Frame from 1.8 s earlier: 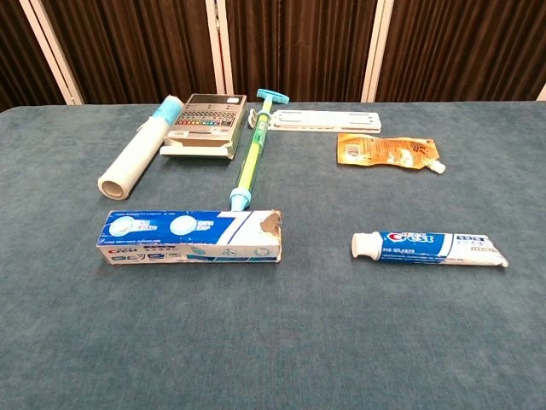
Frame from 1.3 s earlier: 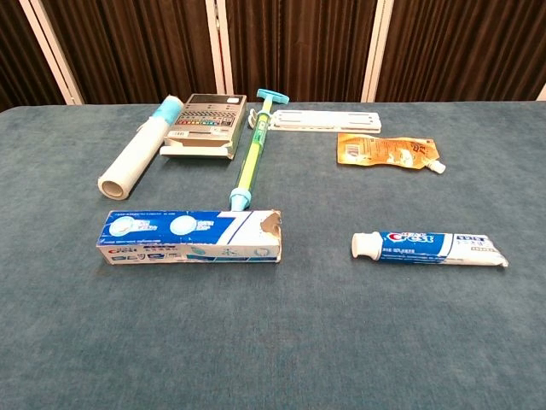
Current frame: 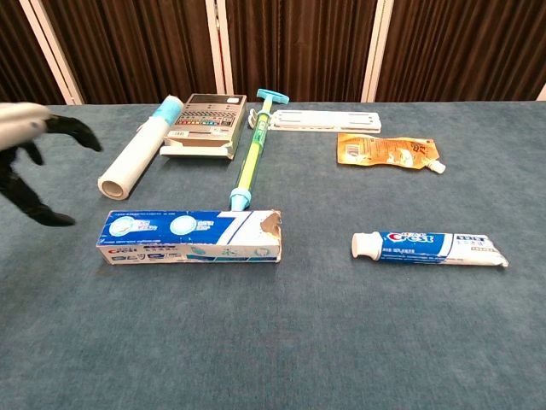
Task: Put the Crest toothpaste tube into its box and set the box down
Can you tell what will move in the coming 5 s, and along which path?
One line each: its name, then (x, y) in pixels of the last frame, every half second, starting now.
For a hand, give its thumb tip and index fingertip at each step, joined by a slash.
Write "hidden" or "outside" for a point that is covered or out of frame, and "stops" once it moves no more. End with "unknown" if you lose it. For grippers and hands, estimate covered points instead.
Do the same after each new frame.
blue and white Crest toothpaste box: (190, 237) (190, 237) (190, 237) (188, 238) (188, 238) (186, 241) (187, 240) (168, 204) (144, 160) (44, 60) hidden
left robot hand: (73, 222)/(100, 149) (162, 254)/(187, 184) (180, 270)/(205, 206) (163, 274)/(186, 213) (166, 269)/(189, 213) (169, 263)/(187, 216) (174, 256)/(189, 216) (153, 219)/(166, 179) (126, 175)/(136, 133) outside outside
right robot hand: outside outside outside outside outside outside outside outside outside (533, 222)/(485, 145) (491, 242)/(450, 174)

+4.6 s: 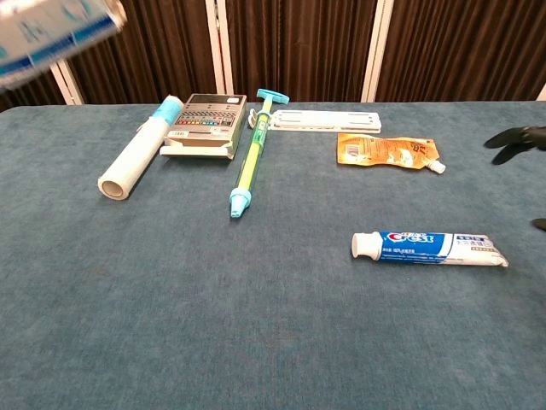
blue and white Crest toothpaste box: (26, 41) hidden (3, 5) (4, 6) (6, 9) (6, 10) (9, 19) (15, 39) (20, 52) (30, 58) (69, 72)
Crest toothpaste tube: (428, 248) (428, 248) (428, 248) (429, 248) (430, 250) (436, 250) (451, 218) (475, 131) (479, 36) hidden hidden
left robot hand: outside outside outside outside outside outside outside outside outside (9, 98)/(4, 30) (43, 103)/(39, 36)
right robot hand: (533, 222)/(485, 145) (480, 247)/(441, 181) (457, 263)/(424, 206) (466, 266)/(433, 214) (472, 268)/(442, 222) (471, 270)/(451, 234) (484, 222)/(469, 196) outside outside outside outside

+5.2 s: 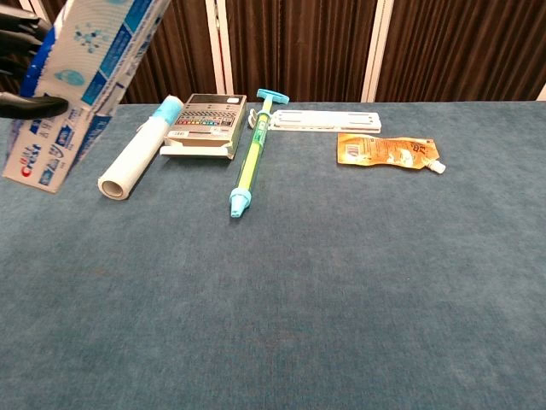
blue and white Crest toothpaste box: (88, 76) (87, 72) (98, 70) (88, 58) (72, 51) (71, 42) (74, 35) (93, 32) (100, 30) stops
left robot hand: (66, 106)/(62, 39) (68, 99)/(61, 27) (80, 98)/(71, 23) (72, 83)/(57, 18) (60, 70)/(41, 7) (61, 55)/(42, 0) (66, 41)/(48, 0) (84, 37)/(64, 0) (93, 34)/(72, 0) stops

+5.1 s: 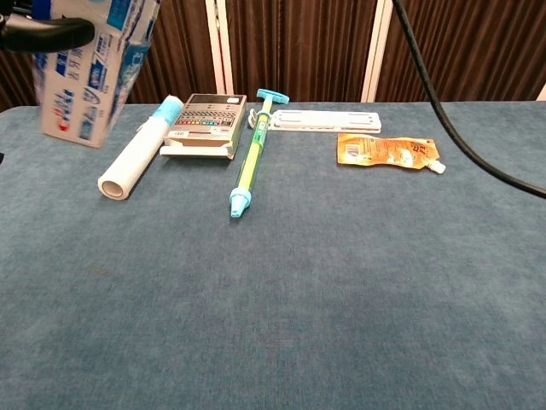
blue and white Crest toothpaste box: (98, 30) (90, 17) hidden hidden hidden hidden hidden (105, 117) (153, 165) (186, 181) (212, 205)
left robot hand: (92, 32)/(73, 0) (75, 15)/(64, 0) outside outside outside outside outside (85, 131)/(91, 86) (142, 175)/(148, 135) (178, 189)/(182, 154) (204, 213)/(208, 180)

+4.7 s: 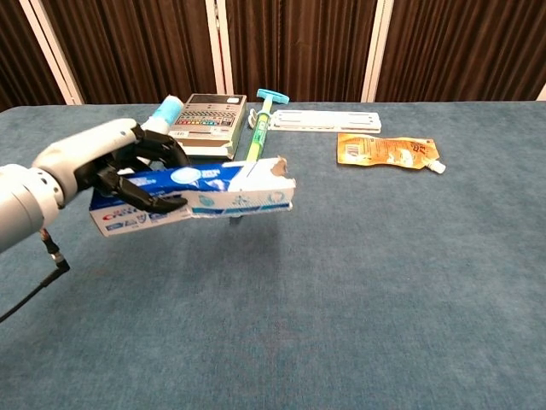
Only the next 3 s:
blue and white Crest toothpaste box: (194, 195) (224, 212) (229, 218) (229, 232) stops
left robot hand: (185, 202)/(189, 168) (216, 220)/(221, 187) (221, 224)/(226, 193) (206, 243)/(226, 181) (81, 163)/(111, 93) outside outside

